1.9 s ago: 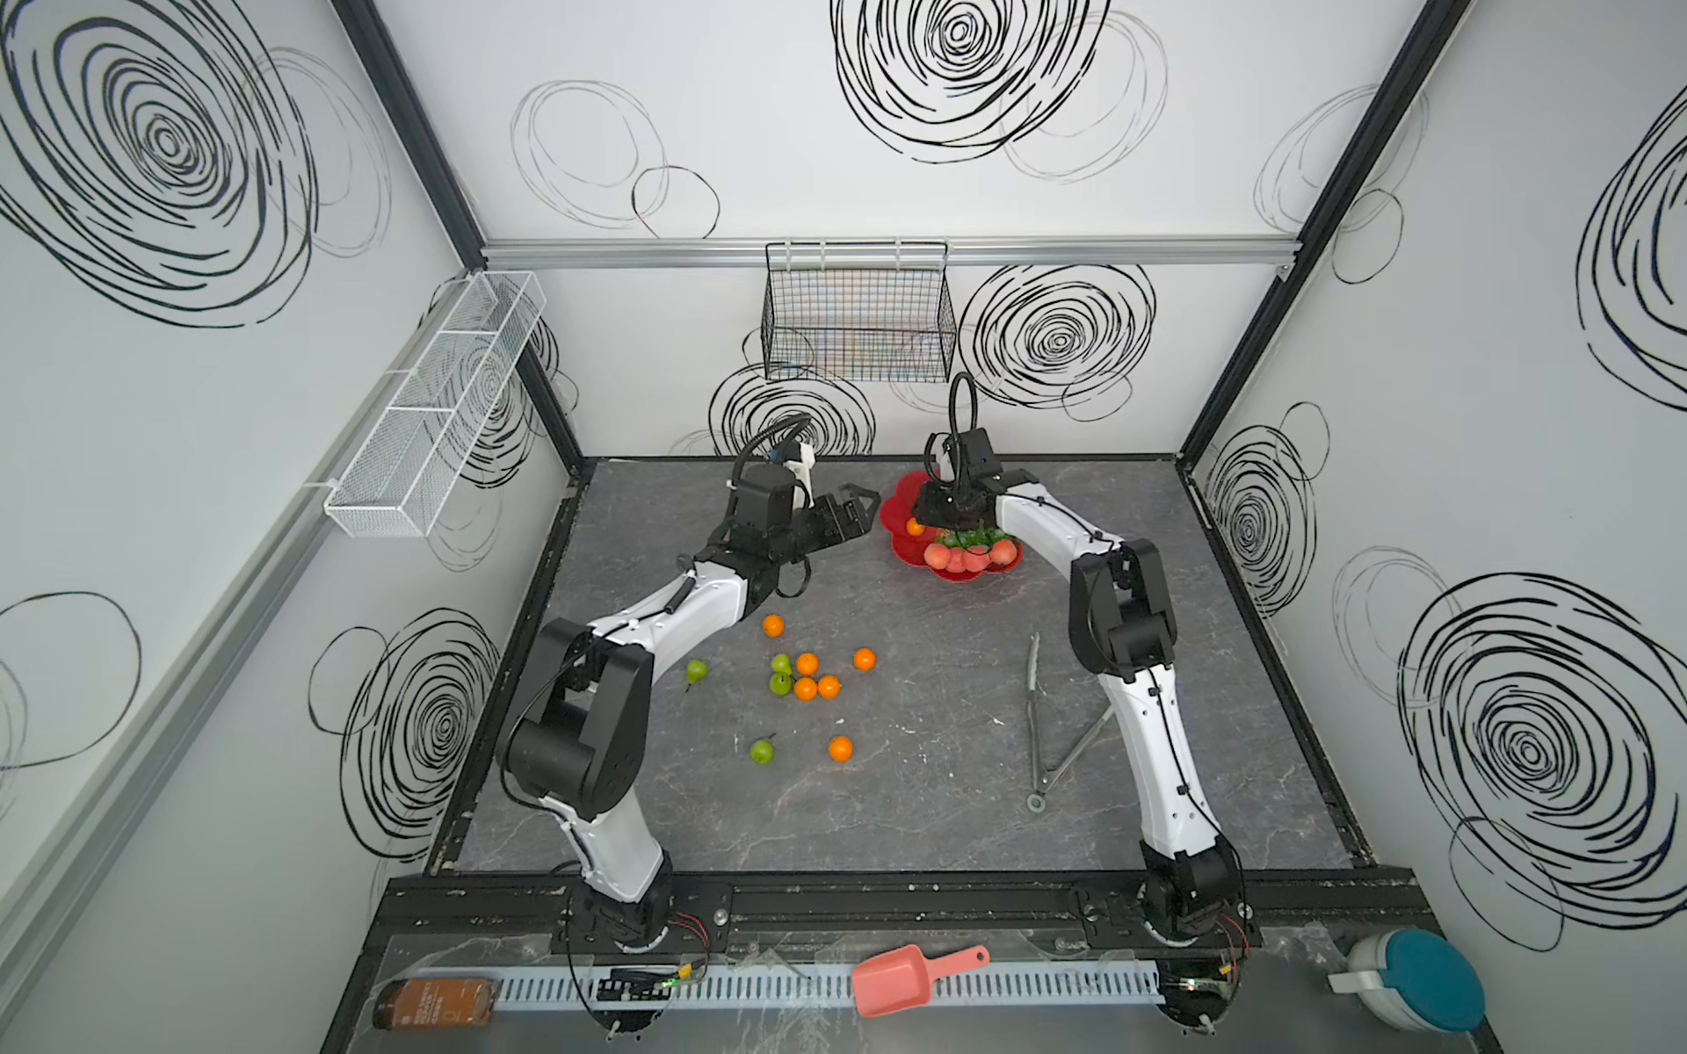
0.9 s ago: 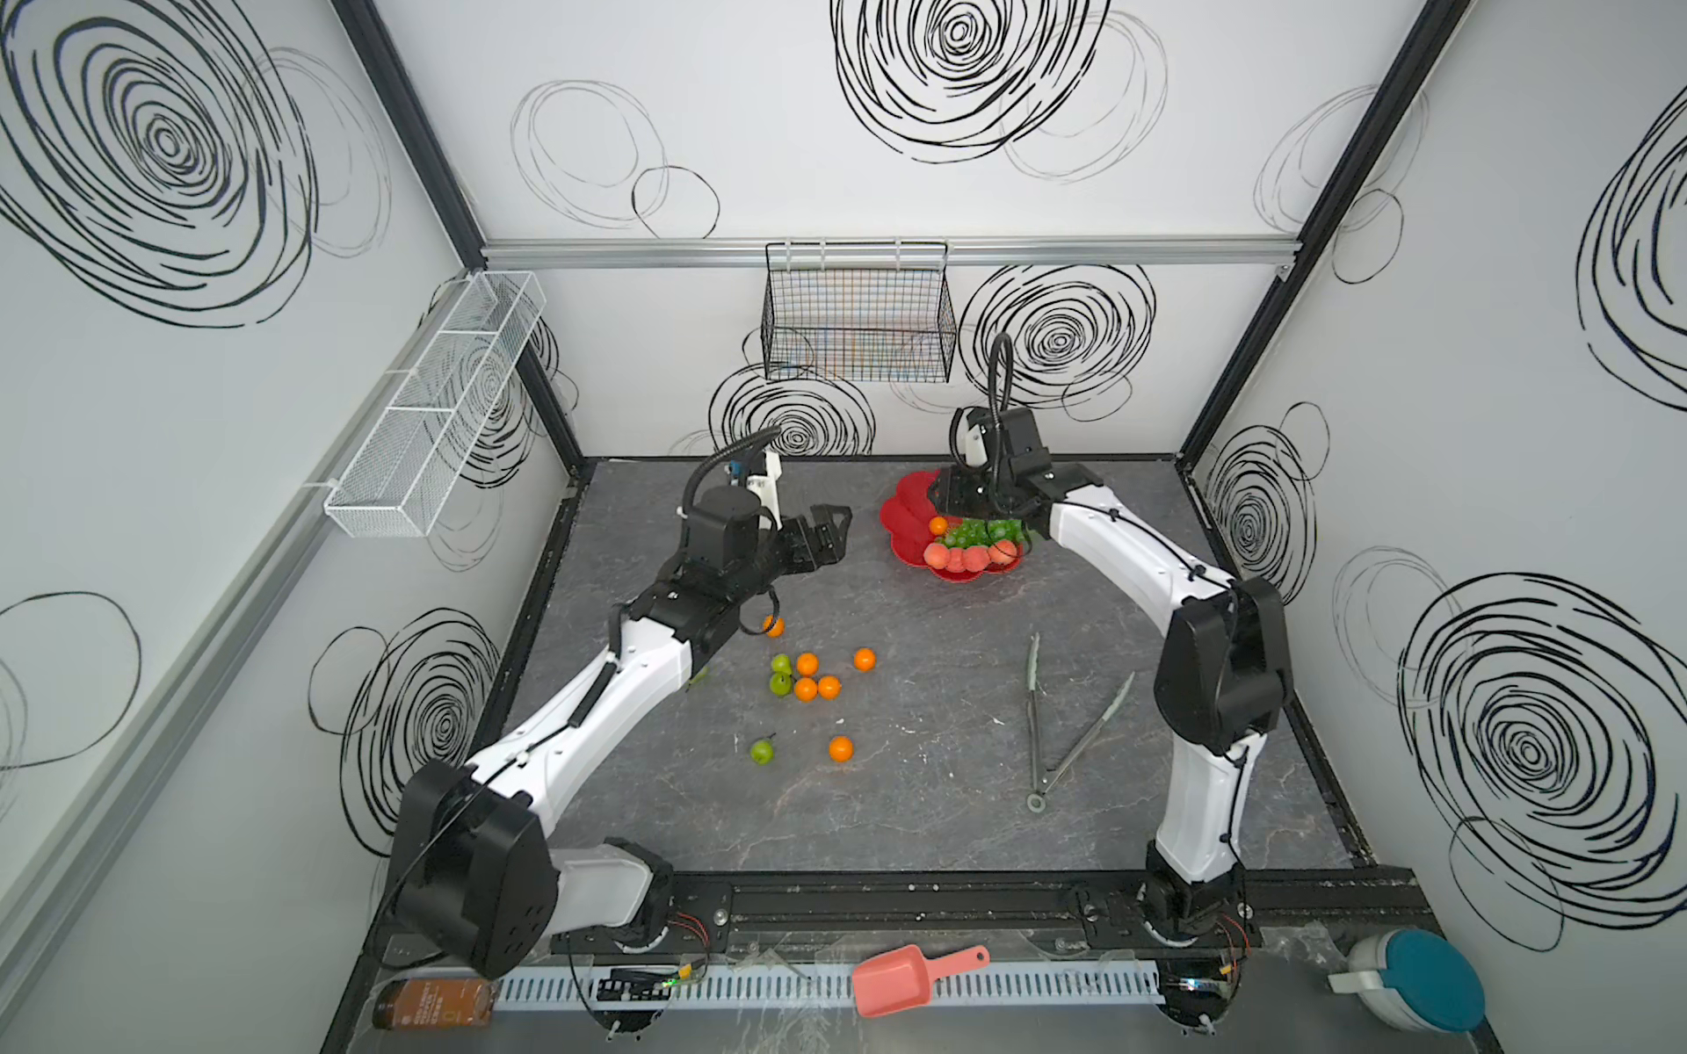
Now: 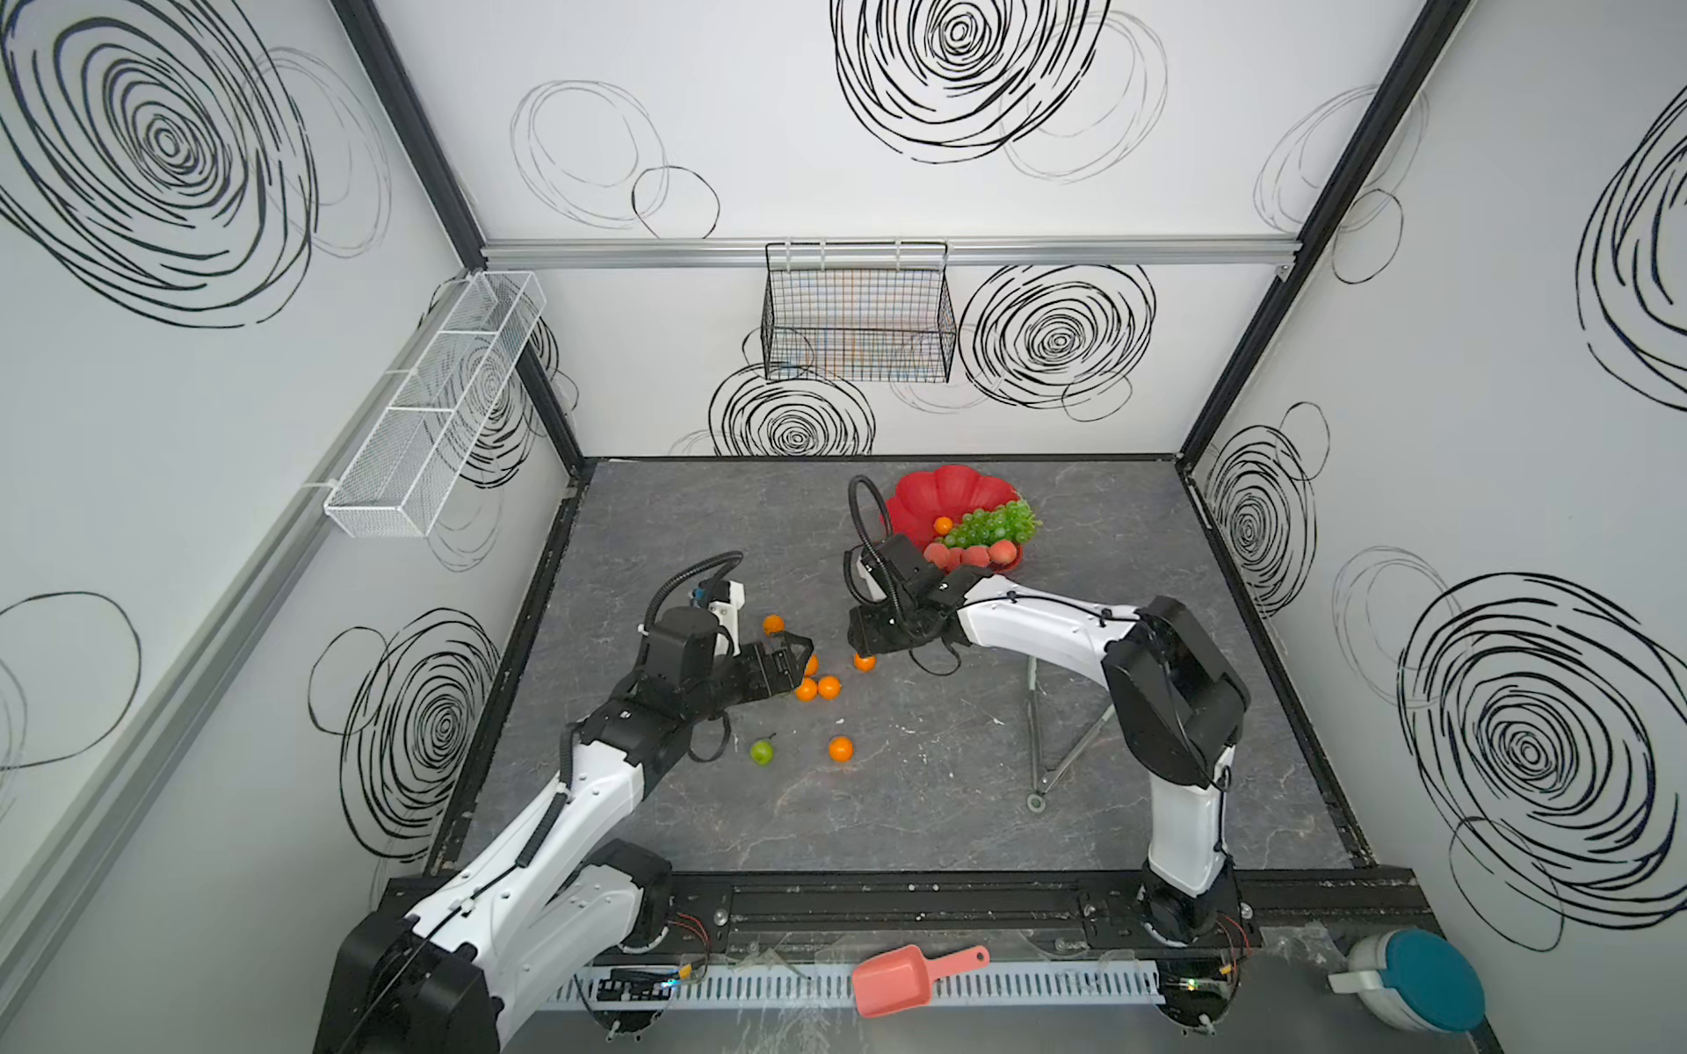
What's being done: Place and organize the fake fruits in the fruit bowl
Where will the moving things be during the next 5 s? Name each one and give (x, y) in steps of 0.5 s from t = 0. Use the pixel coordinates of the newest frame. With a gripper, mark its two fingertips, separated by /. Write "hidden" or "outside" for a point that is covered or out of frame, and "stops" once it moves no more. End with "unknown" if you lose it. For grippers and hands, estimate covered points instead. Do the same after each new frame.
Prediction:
small orange fruit: (865, 659) (865, 659) hidden hidden hidden hidden hidden hidden hidden (957, 509) (942, 513)
left gripper: (814, 643)/(799, 682) (810, 636)/(794, 676) (809, 635)/(793, 675) (817, 639)/(800, 679) (851, 632)/(831, 671) (899, 586)/(879, 623) (922, 530)/(904, 561) (906, 504)/(890, 531) (895, 498)/(882, 527) (887, 496)/(876, 525) (886, 522)/(869, 556)
right gripper: (857, 656)/(851, 632) (854, 665)/(849, 643) (855, 670)/(850, 647) (864, 672)/(858, 648) (910, 645)/(905, 622) (974, 581)/(974, 559) (992, 529)/(993, 508) (956, 499)/(963, 481) (947, 498)/(955, 479) (944, 496)/(954, 475) (962, 504)/(967, 482)

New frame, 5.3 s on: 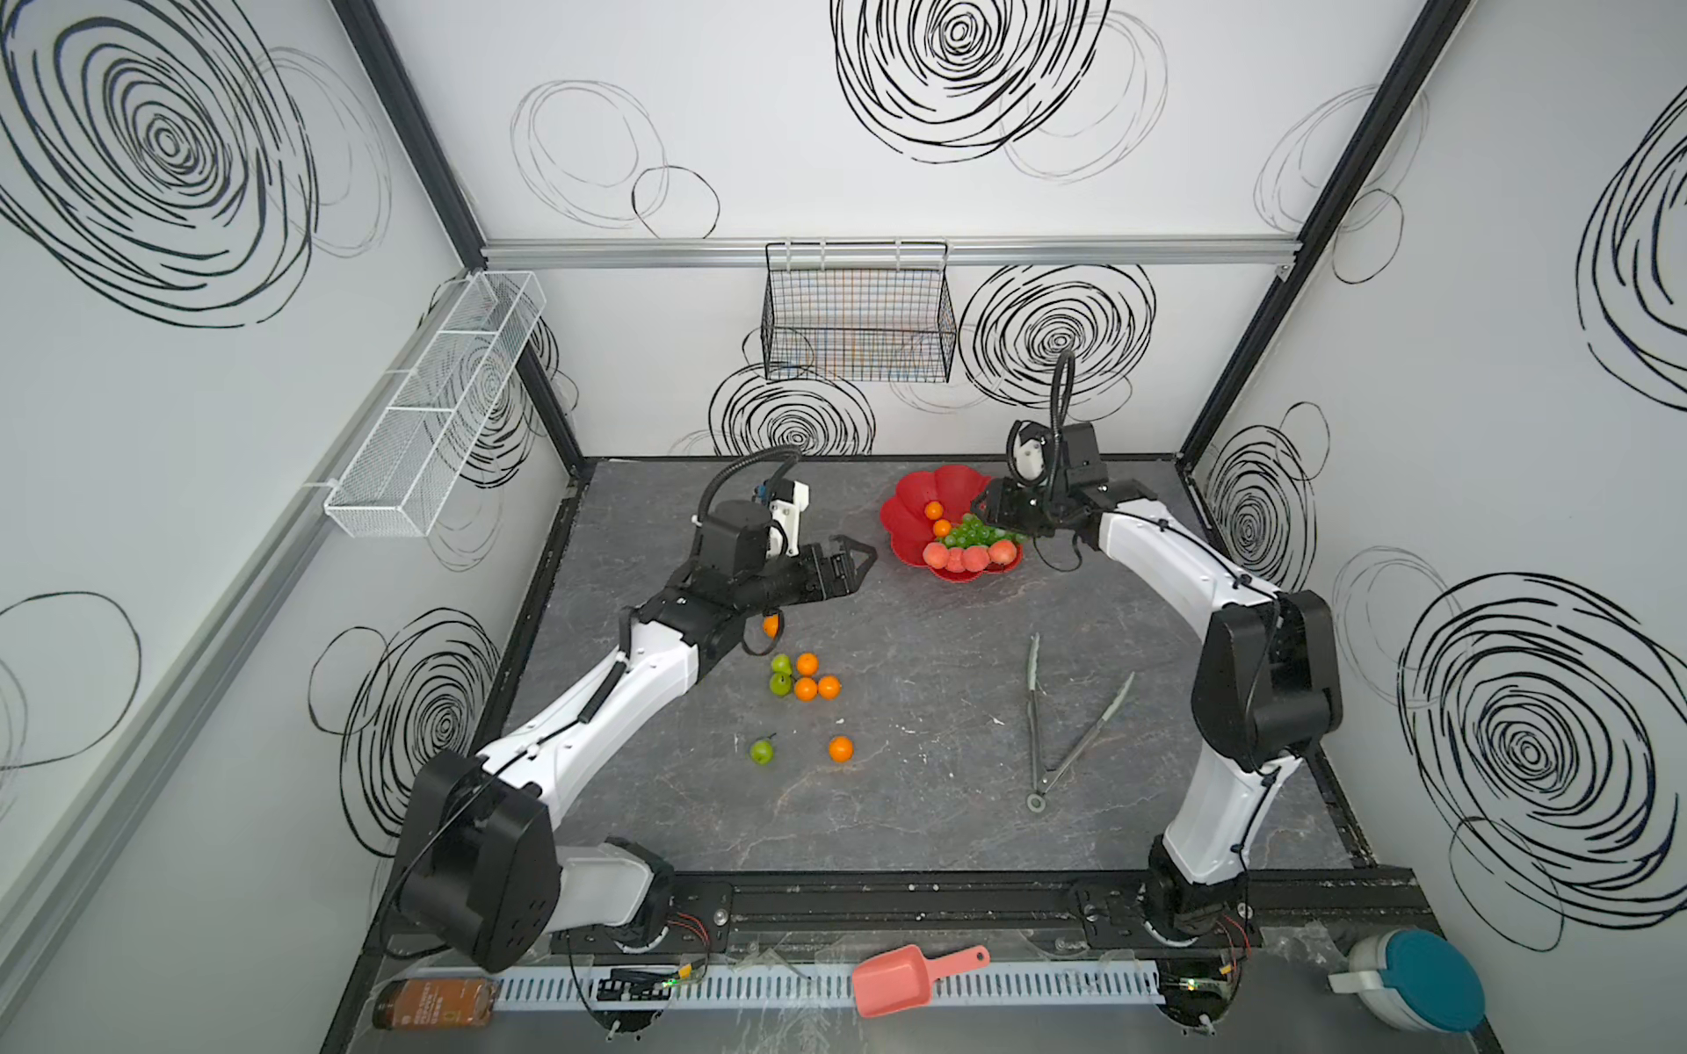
small orange fruit: (828, 688) (828, 688) (828, 688) hidden hidden hidden hidden (915, 633) (975, 586) hidden hidden
small orange fruit: (807, 688) (807, 688) (807, 688) (807, 688) (805, 688) (804, 688) (808, 689) (815, 695) (832, 695) stops
left gripper: (875, 551)/(854, 590) (829, 616)/(811, 658) (784, 658)/(772, 702) (763, 656)/(756, 701) (762, 657)/(756, 701) (762, 659)/(756, 701) (777, 658)/(769, 701) (842, 648)/(828, 691) (899, 608)/(884, 649) (920, 554)/(907, 590) (911, 517)/(898, 548)
right gripper: (975, 519)/(978, 495) (912, 617)/(908, 592) (853, 690)/(844, 664) (830, 701)/(822, 675) (829, 701)/(821, 676) (828, 701)/(820, 677) (846, 690)/(839, 666) (912, 645)/(910, 623) (970, 597)/(970, 576) (979, 552)/(979, 531) (960, 510)/(963, 490)

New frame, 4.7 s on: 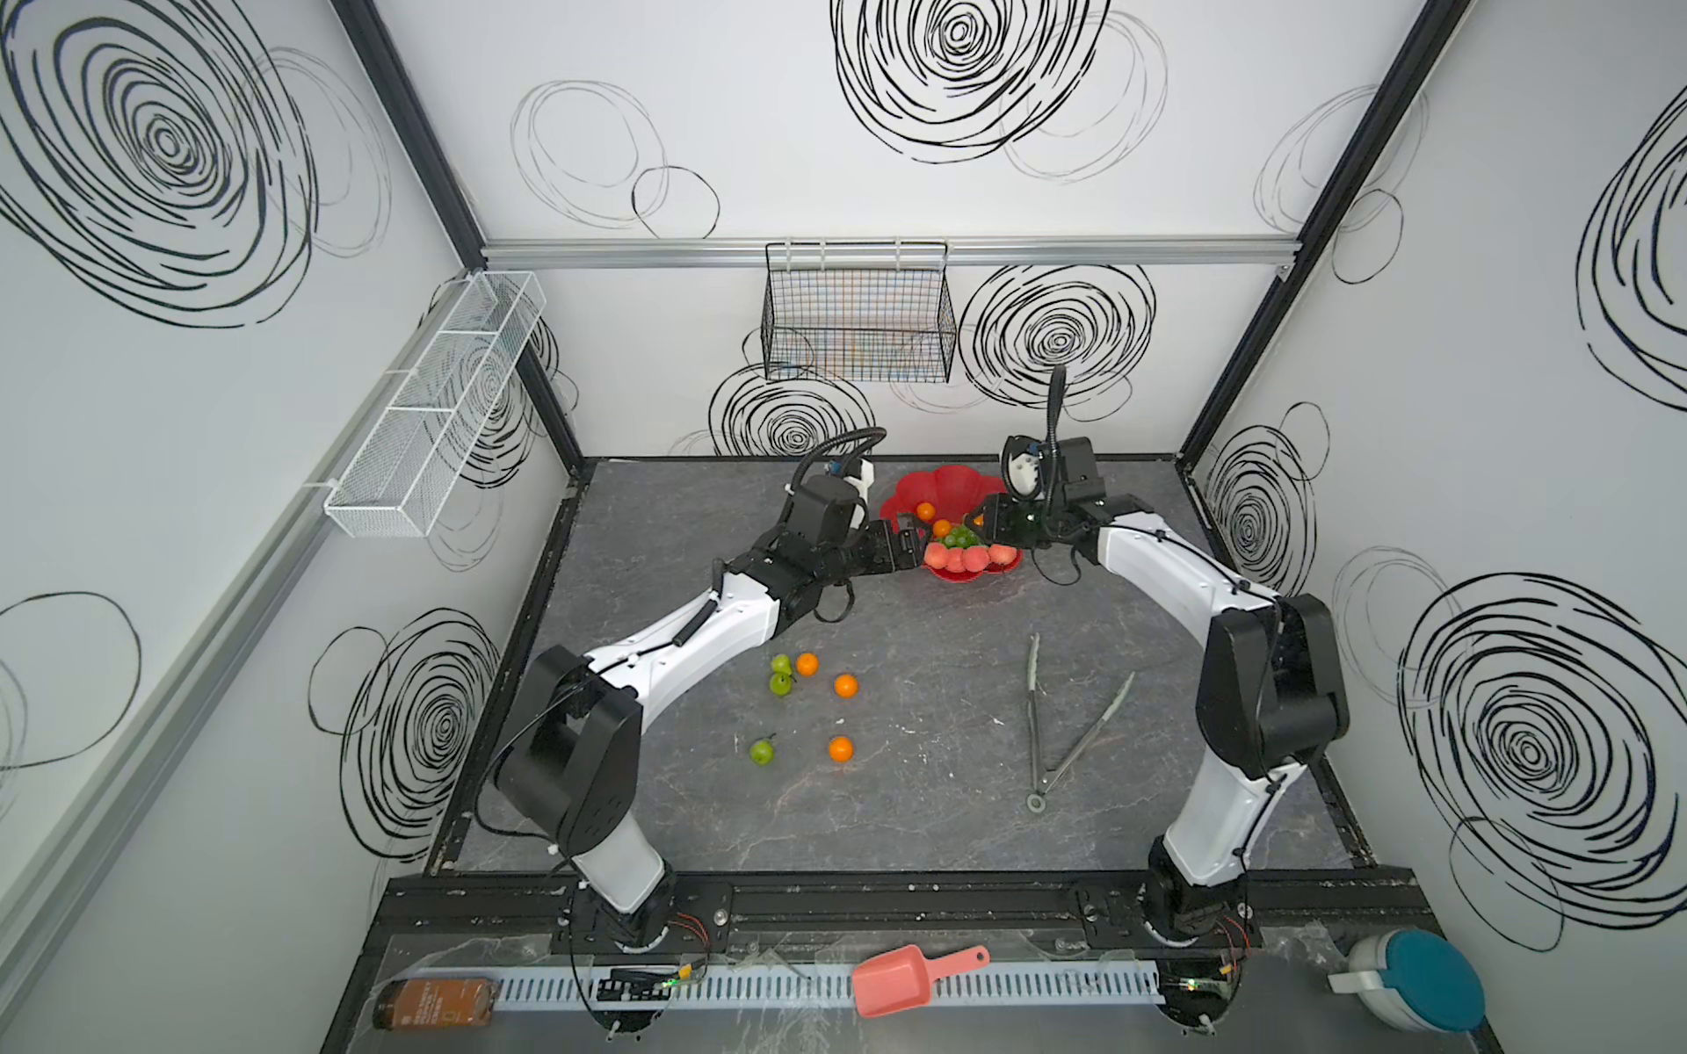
left gripper: (925, 532)/(912, 564) (899, 503)/(886, 535) (901, 505)/(886, 535) (902, 506)/(886, 535) (895, 504)/(881, 535) (867, 538)/(851, 578) (822, 623)/(807, 665) (791, 664)/(780, 709) (770, 688)/(762, 733) stops
right gripper: (973, 530)/(973, 509) (949, 493)/(954, 474) (943, 495)/(950, 476) (941, 495)/(949, 475) (941, 489)/(949, 467) (926, 525)/(928, 501) (892, 653)/(884, 627) (850, 719)/(840, 692) (830, 769)/(820, 740) stops

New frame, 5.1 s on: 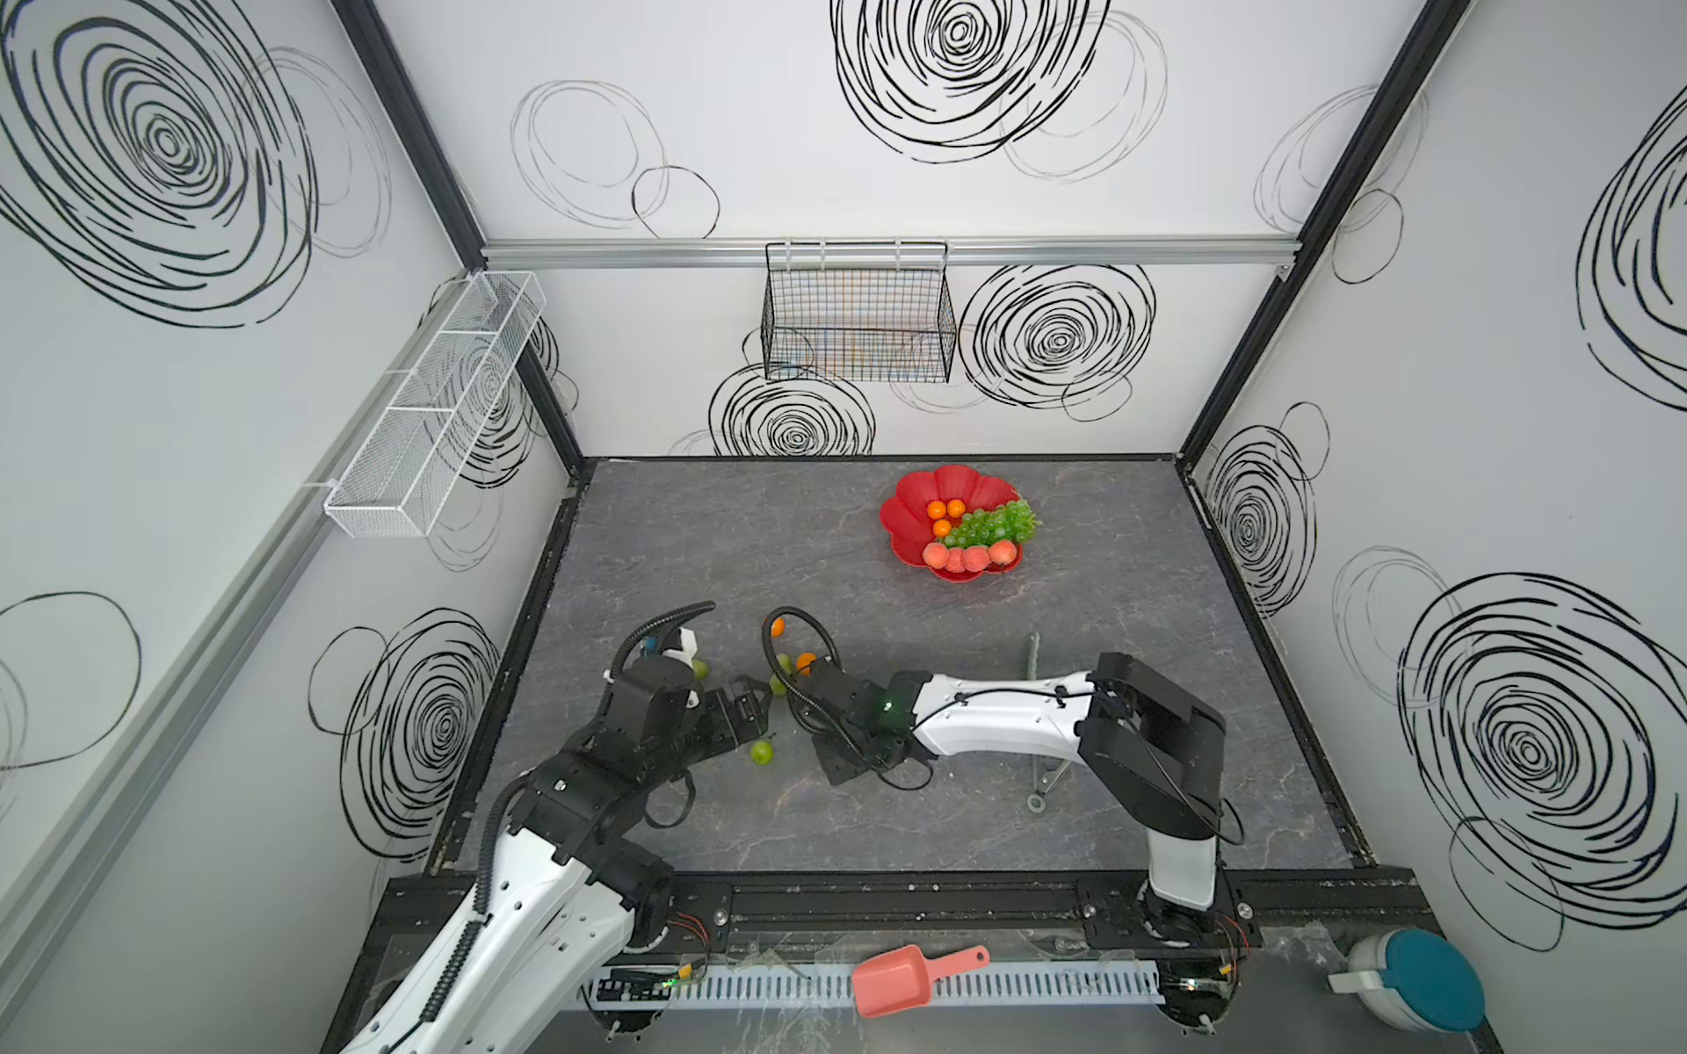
small orange fruit: hidden hidden hidden (964, 622) (970, 564) hidden hidden hidden hidden (923, 526) (923, 533)
left gripper: (770, 688)/(762, 733) (779, 680)/(770, 724) (804, 651)/(793, 694) (853, 609)/(839, 653) (882, 546)/(869, 587) (889, 495)/(880, 534) (873, 496)/(862, 530) (883, 501)/(867, 532) (883, 499)/(865, 531) (872, 495)/(856, 530) (861, 522)/(846, 560)
right gripper: (836, 775)/(825, 751) (842, 765)/(832, 741) (888, 709)/(881, 686) (960, 634)/(958, 611) (964, 567)/(964, 546) (954, 517)/(956, 496) (930, 506)/(935, 485) (920, 503)/(928, 485) (917, 500)/(926, 481) (919, 498)/(929, 477) (929, 511)/(936, 488)

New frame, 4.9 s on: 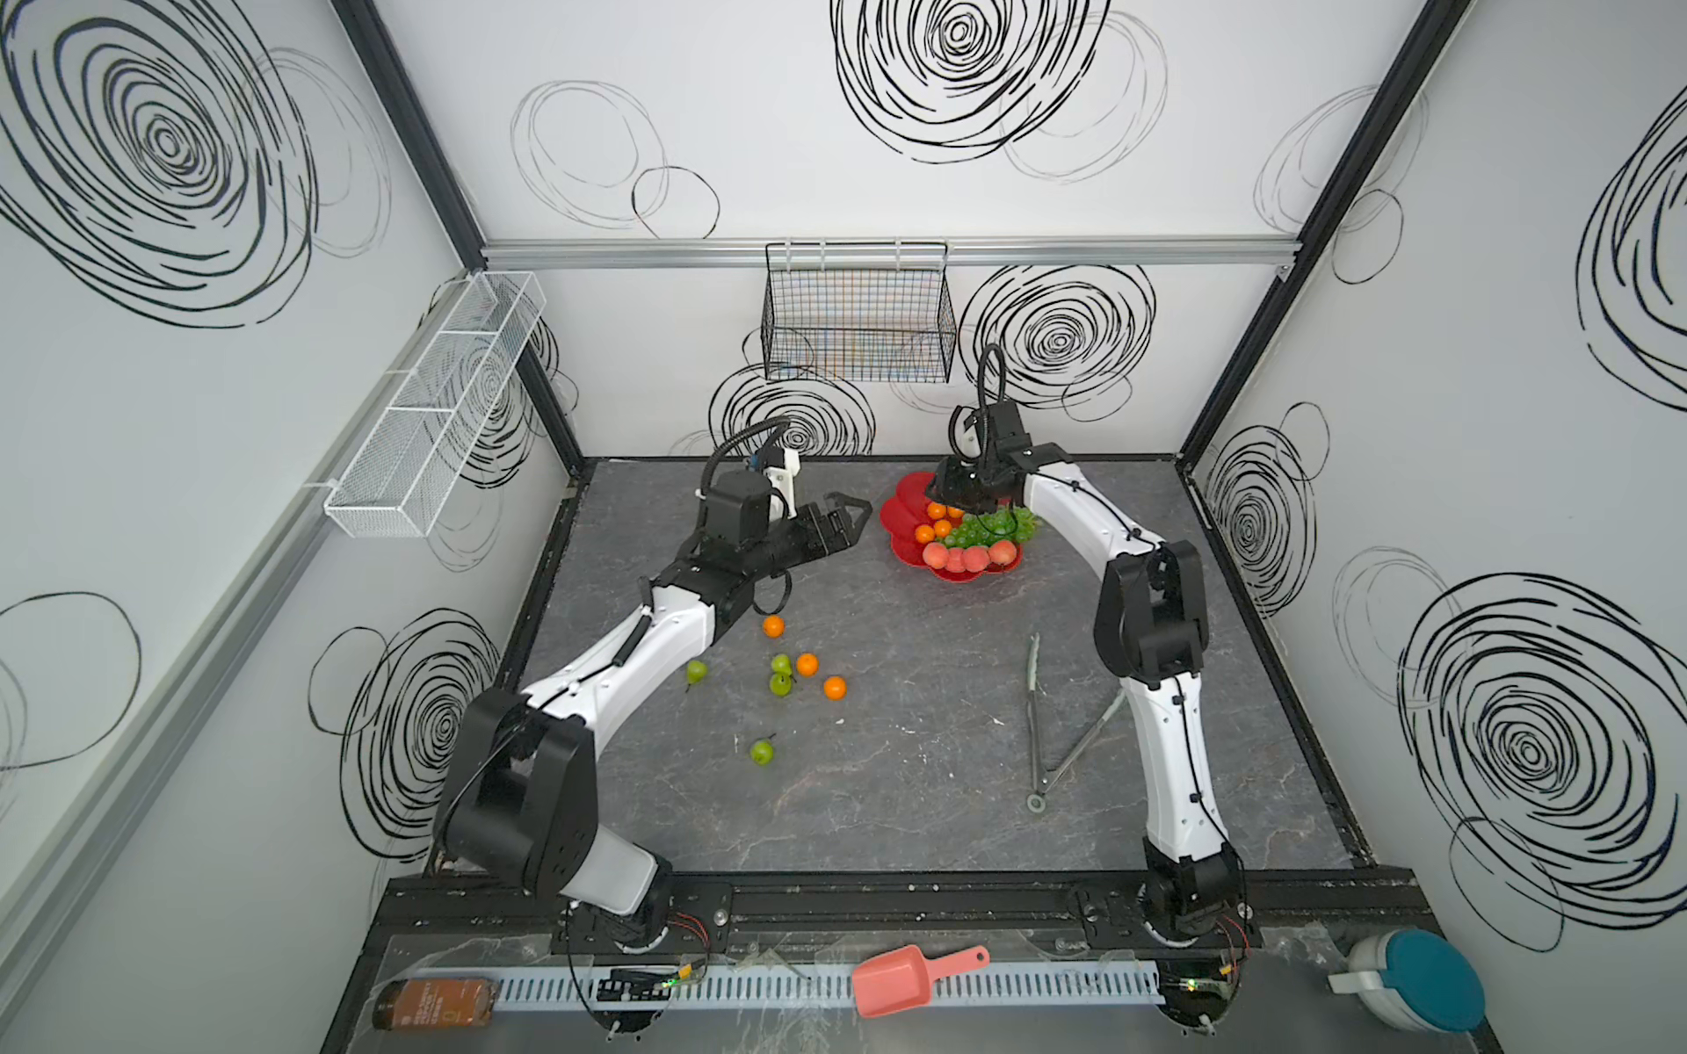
small orange fruit: (836, 688) (836, 688) (836, 688) (836, 688) (836, 688) hidden hidden hidden hidden (983, 593) (975, 540)
left gripper: (870, 506)/(854, 543) (830, 588)/(818, 628) (802, 660)/(794, 702) (781, 688)/(773, 727) (776, 688)/(768, 725) (778, 687)/(770, 724) (785, 685)/(776, 722) (825, 675)/(812, 715) (878, 640)/(865, 682) (902, 567)/(894, 606) (917, 511)/(909, 543)
right gripper: (928, 498)/(936, 477) (928, 571)/(929, 544) (897, 670)/(889, 643) (845, 706)/(835, 677) (836, 704)/(825, 677) (836, 706)/(826, 682) (844, 708)/(834, 685) (879, 707)/(872, 684) (938, 661)/(933, 638) (978, 603)/(975, 582) (970, 553)/(970, 530)

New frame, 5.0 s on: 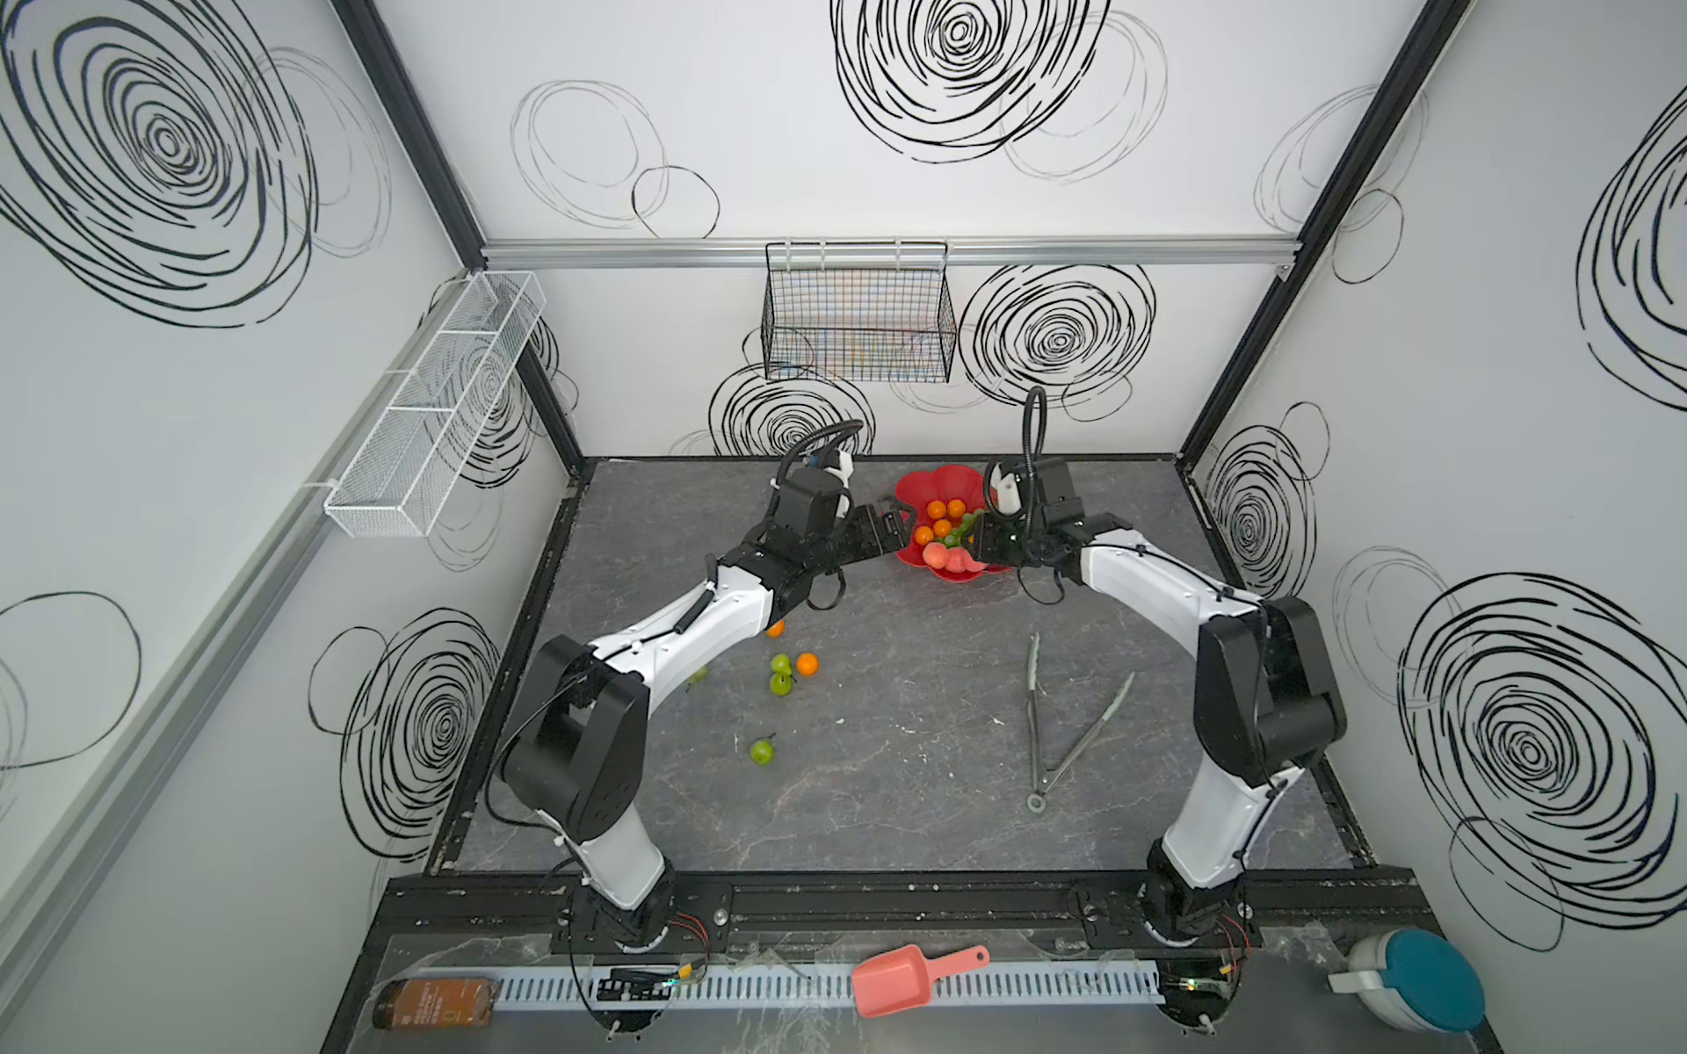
small orange fruit: (975, 540) hidden hidden hidden (962, 509) hidden hidden (965, 509) stops
left gripper: (917, 511)/(909, 543) (925, 487)/(917, 518) (933, 482)/(923, 514) (933, 482)/(923, 514) (931, 482)/(920, 514) (894, 531)/(882, 569) (857, 580)/(843, 624) (806, 632)/(795, 677) (770, 649)/(761, 690) stops
right gripper: (970, 553)/(970, 530) (968, 506)/(972, 486) (967, 490)/(973, 472) (962, 493)/(967, 474) (959, 493)/(967, 469) (949, 520)/(953, 495) (938, 548)/(938, 522) (873, 633)/(865, 606) (829, 676)/(820, 648) (801, 677)/(793, 648) (796, 675)/(788, 648)

